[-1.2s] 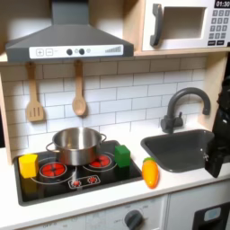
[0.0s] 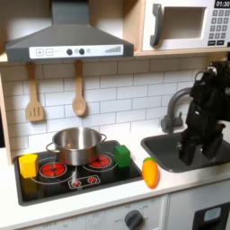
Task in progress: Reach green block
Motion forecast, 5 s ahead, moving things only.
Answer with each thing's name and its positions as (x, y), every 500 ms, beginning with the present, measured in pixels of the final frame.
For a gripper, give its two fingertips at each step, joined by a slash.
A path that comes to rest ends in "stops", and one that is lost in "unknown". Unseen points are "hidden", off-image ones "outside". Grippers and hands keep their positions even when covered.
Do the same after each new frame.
gripper: (186, 164)/(205, 158) (174, 155)/(192, 149) (161, 149)/(178, 144) (145, 144)/(161, 140) (131, 139)/(148, 135) (122, 138)/(138, 135) (116, 142)/(133, 139) (114, 146)/(130, 143) (113, 150)/(129, 147) (115, 153)/(131, 150) (114, 160)/(130, 156)

